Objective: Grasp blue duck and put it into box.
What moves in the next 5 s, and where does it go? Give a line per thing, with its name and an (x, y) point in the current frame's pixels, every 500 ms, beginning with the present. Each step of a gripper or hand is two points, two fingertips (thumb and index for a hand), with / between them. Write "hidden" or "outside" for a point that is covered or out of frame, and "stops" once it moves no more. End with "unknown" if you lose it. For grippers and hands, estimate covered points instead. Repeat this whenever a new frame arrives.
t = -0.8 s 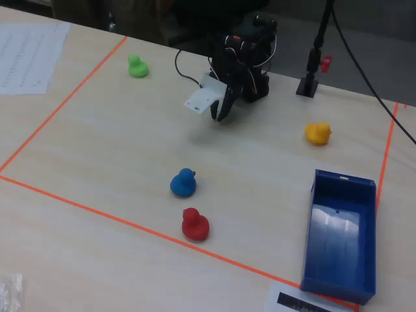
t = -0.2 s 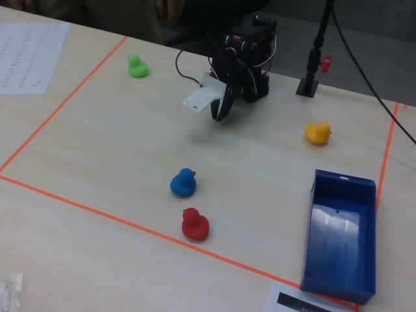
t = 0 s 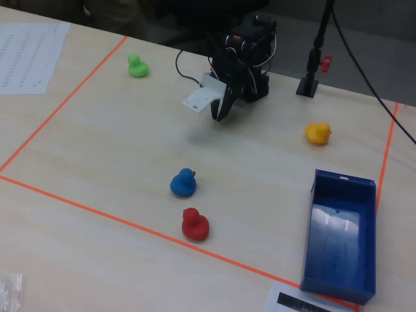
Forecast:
blue rubber duck: (183, 183) (183, 183) (183, 183) (183, 183) (183, 183) (183, 183) (195, 178) (255, 176) (323, 192) (343, 211) (347, 214)
gripper: (217, 121)/(217, 121) (196, 110)/(205, 115) (164, 137)/(180, 145) (179, 155)/(196, 161) (175, 167)/(190, 173) (175, 176)/(189, 182) (180, 180)/(184, 181) (260, 168)/(263, 170) (325, 184)/(329, 184) (345, 202)/(349, 202) (330, 183)/(353, 185)

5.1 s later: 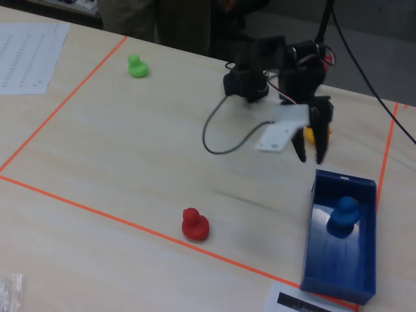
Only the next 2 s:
human hand on the left: outside (73, 4)/(70, 8) (73, 2)/(75, 8) (98, 6)/(98, 14) (124, 5)/(123, 14)
human hand on the right: (222, 5)/(227, 11) outside (192, 9)/(194, 18) (198, 8)/(203, 16) (215, 13)/(221, 23)
gripper: (310, 168)/(321, 169) (243, 110)/(243, 110) (219, 123)/(219, 123) stops

